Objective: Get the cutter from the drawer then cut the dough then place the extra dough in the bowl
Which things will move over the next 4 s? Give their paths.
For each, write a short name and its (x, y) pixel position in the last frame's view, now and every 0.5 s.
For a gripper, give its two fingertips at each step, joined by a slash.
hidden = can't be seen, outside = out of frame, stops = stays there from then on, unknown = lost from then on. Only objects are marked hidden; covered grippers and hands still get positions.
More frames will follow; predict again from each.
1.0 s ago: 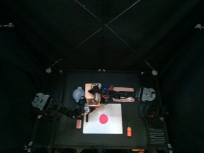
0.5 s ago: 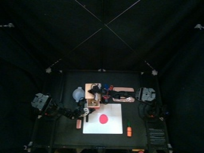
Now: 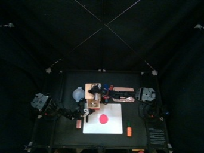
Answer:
left gripper: (95, 110)/(95, 111) (95, 110)/(96, 111) (91, 116)/(91, 117) (88, 111)/(88, 112) (84, 99)/(84, 103) (81, 97)/(81, 103) stops
right gripper: (88, 91)/(88, 92) (88, 91)/(88, 92) (88, 91)/(88, 92) (87, 96)/(87, 96) (89, 98)/(89, 101) (92, 99)/(92, 104) (93, 101)/(93, 105) (93, 102)/(93, 104) (94, 102)/(94, 103)

